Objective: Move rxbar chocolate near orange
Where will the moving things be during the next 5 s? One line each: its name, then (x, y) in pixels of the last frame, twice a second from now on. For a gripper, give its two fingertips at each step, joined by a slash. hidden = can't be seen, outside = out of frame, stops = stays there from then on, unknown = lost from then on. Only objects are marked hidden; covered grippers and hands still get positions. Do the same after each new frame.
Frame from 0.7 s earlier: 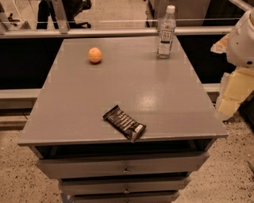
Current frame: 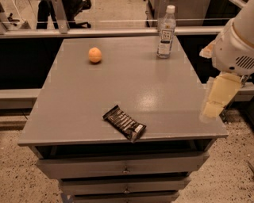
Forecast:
black rxbar chocolate bar: (125, 123) (125, 123) (125, 123) (125, 123) (125, 123) (125, 123) (125, 123) (124, 125) (125, 124) (132, 116) (145, 93)
robot gripper with yellow fingers: (206, 120)/(200, 54) (173, 124)/(177, 65) (144, 129)/(157, 74) (122, 135)/(141, 82) (106, 141)/(128, 92) (106, 142)/(128, 99) (108, 138)/(129, 102) (110, 133)/(125, 110) (113, 129)/(124, 115) (120, 121)/(130, 107) (134, 98)/(143, 85)

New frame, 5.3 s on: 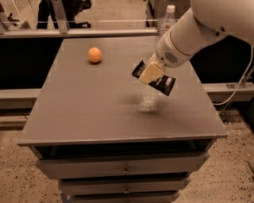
black rxbar chocolate bar: (154, 78) (151, 77) (143, 69) (134, 63) (128, 61) (124, 62) (121, 62) (118, 63) (115, 64) stops
robot gripper with yellow fingers: (143, 82)/(152, 70) (141, 81)/(150, 69) (133, 73)/(141, 62) (125, 66)/(132, 56) (120, 64)/(127, 55) (116, 65)/(123, 56) (113, 66)/(120, 57) (110, 67)/(117, 58) (107, 68)/(114, 59) (106, 69)/(115, 55) (105, 70)/(116, 51)

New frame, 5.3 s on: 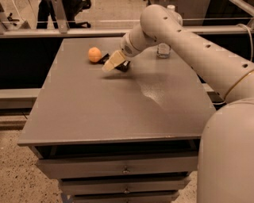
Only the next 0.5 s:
robot gripper with yellow fingers: (104, 70)/(117, 49) (120, 67)/(140, 43)

